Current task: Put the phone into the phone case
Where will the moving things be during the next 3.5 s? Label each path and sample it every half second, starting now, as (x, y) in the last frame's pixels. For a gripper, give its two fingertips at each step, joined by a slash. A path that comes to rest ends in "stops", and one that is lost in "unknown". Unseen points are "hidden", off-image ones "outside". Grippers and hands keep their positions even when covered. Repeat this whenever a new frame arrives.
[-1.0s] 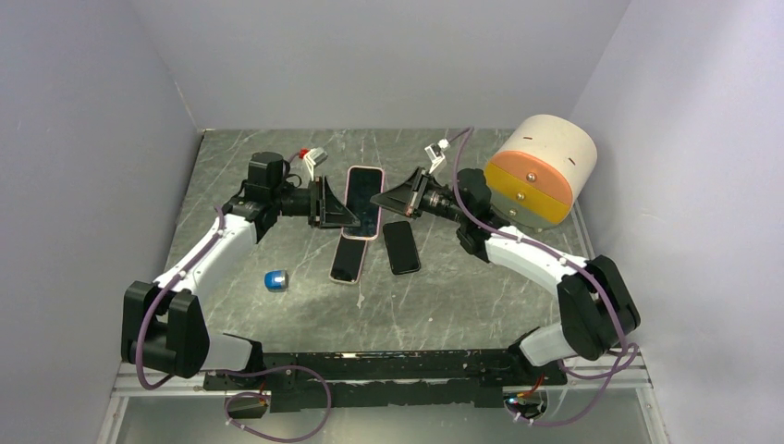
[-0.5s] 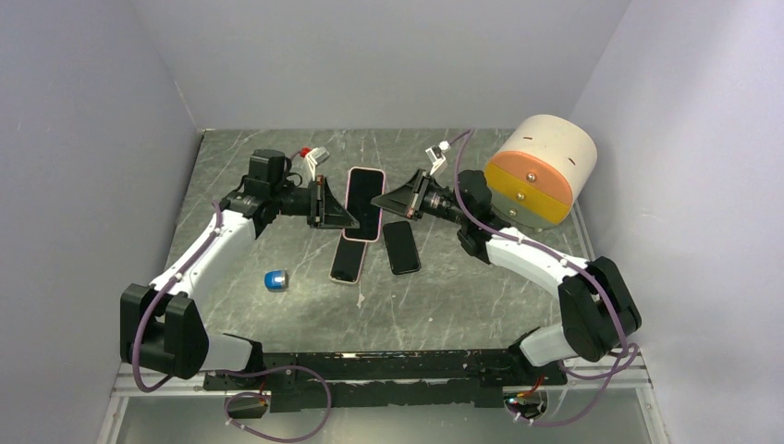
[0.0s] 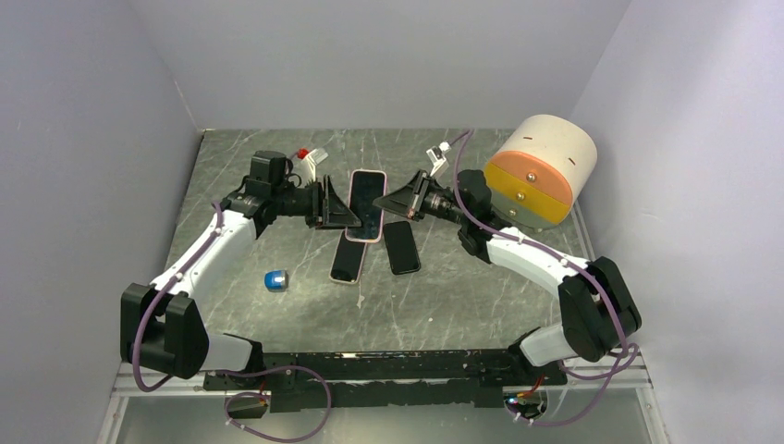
phone in pink case: (366, 206) (386, 219) (409, 231) (430, 248) (440, 259) (446, 262) stops
robot's left gripper: (353, 225)/(360, 222) (357, 224)/(359, 224) (339, 230)/(359, 227) (320, 226)/(345, 227) (316, 225)/(343, 226) (316, 225)/(343, 225) (310, 213)/(338, 212) (302, 196)/(331, 197)
robot's right gripper: (375, 203)/(376, 203) (376, 211)/(377, 211) (397, 225)/(399, 225) (438, 243)/(440, 243) (442, 251)/(451, 252) (442, 243)/(459, 244) (438, 208)/(470, 210) (454, 188)/(487, 192)

